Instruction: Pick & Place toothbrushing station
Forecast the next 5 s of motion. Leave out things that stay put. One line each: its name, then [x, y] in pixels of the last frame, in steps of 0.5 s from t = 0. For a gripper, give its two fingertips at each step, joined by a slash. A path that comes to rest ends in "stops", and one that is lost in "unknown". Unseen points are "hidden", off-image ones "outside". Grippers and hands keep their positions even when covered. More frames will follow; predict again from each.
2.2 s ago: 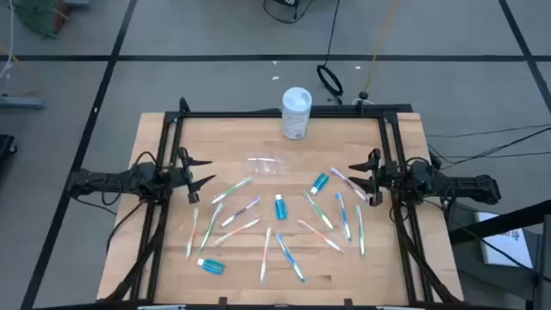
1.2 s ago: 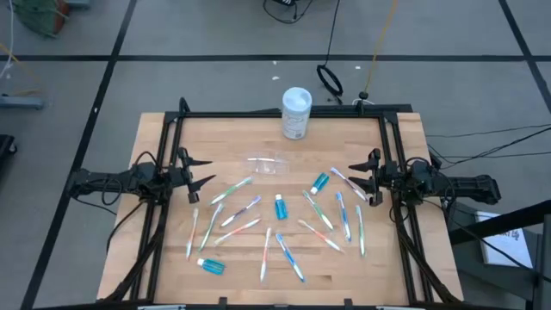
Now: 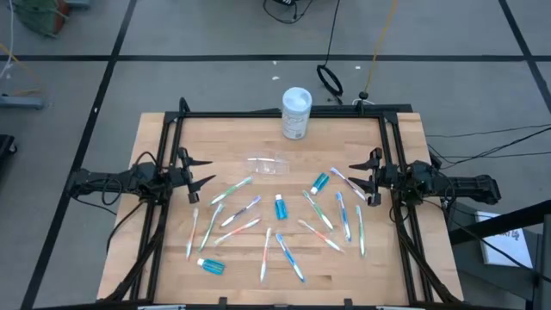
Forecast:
robot's left gripper: [213, 163]/[216, 176] [208, 156]/[212, 168] [217, 155]/[220, 167] [232, 163]/[236, 174] [234, 167]/[237, 177] [238, 173]/[240, 183] [233, 180]/[236, 189] [238, 178]/[241, 188] [243, 175]/[247, 184] [241, 180]/[244, 187] [241, 181]/[241, 181]

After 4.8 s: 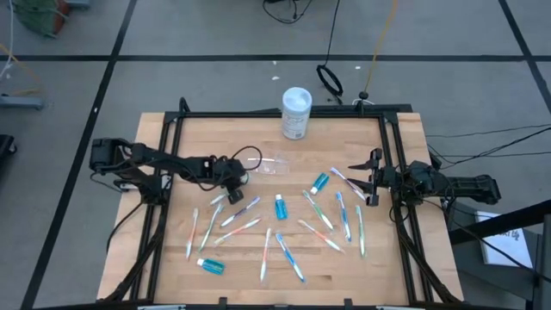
green and white toothbrush: [231, 190] [237, 179] [248, 143] [253, 137] [256, 140] [255, 147] stops
robot's left gripper: [241, 182]/[242, 183] [251, 171]/[251, 171] [257, 130]/[258, 130] [258, 125]/[259, 125] [258, 128]/[260, 130] [256, 135]/[258, 138] [250, 132]/[256, 141] [243, 138]/[249, 147] [255, 157]/[258, 167] [257, 176]/[259, 187] [254, 177]/[256, 187]

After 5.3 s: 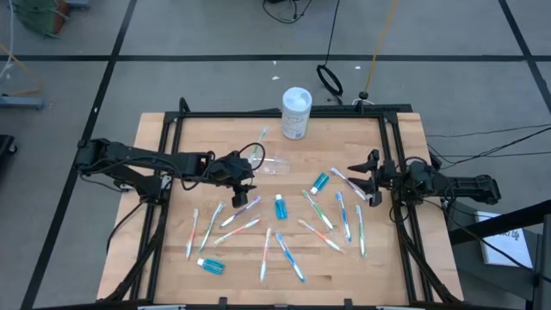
small blue mouthwash bottle: [211, 266] [211, 266] [211, 266] [211, 266] [211, 266] [211, 266] [211, 266] [211, 266] [219, 263] [252, 225] [268, 167]
robot's left gripper: [254, 177]/[256, 186] [243, 186]/[244, 196] [255, 195]/[253, 205] [250, 211]/[246, 221] [224, 235]/[223, 246] [211, 253]/[208, 265] [201, 256]/[199, 267] [204, 255]/[201, 265] [207, 257]/[206, 262] [249, 220]/[245, 223] [266, 142]/[262, 144]

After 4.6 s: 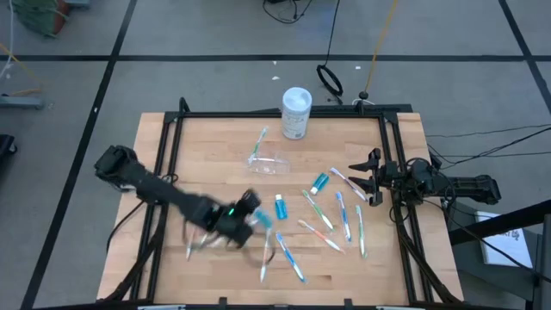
small blue mouthwash bottle: [260, 216] [270, 154] [267, 154] [263, 154] [262, 155] hidden hidden hidden hidden [263, 158] [263, 158]
robot's left gripper: [257, 202]/[254, 205] [265, 142]/[260, 143] [256, 139]/[251, 140] [260, 141]/[254, 145] [264, 147]/[259, 153] [268, 146]/[265, 153] [265, 162]/[263, 171] [260, 149]/[259, 158] [262, 150]/[261, 159] [259, 157]/[259, 166] [231, 146]/[234, 156]

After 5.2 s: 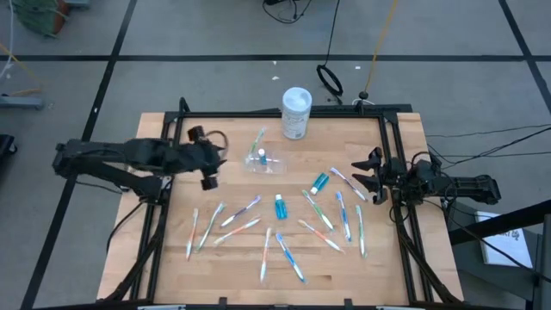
purple and white toothbrush: [349, 184] [349, 184] [349, 184] [349, 184] [349, 184] [348, 183] [344, 175] [340, 167] [327, 167] [299, 171] [269, 148]
robot's left gripper: [224, 149]/[227, 159] [212, 163]/[215, 173] [220, 158]/[222, 169] [226, 154]/[227, 164] [227, 145]/[229, 156] [225, 145]/[228, 155] [225, 145]/[228, 155] [226, 154]/[228, 164] [228, 160]/[229, 170] stops
robot's right gripper: [351, 176]/[351, 167] [360, 166]/[361, 156] [370, 137]/[376, 131] [339, 158]/[342, 150] [313, 171]/[317, 163] [334, 174]/[338, 167] [339, 174]/[344, 169] [337, 166]/[337, 166] [326, 151]/[327, 151] [285, 161]/[285, 160] [263, 139]/[263, 138]

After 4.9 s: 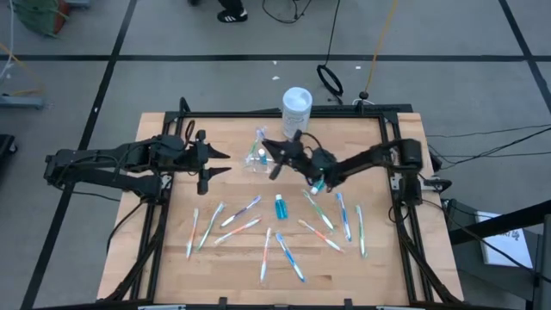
robot's left gripper: [231, 157]/[231, 167] [231, 157]/[231, 167] [230, 157]/[231, 167] [230, 157]/[231, 167] [228, 160]/[229, 170] [211, 189]/[214, 196] [204, 202]/[209, 208] [218, 207]/[222, 213] [231, 205]/[233, 212] [221, 214]/[224, 221] [221, 206]/[224, 214]
robot's right gripper: [263, 140]/[263, 140] [269, 141]/[270, 141] [269, 143]/[273, 140] [270, 149]/[276, 144] [295, 176]/[297, 170] stops

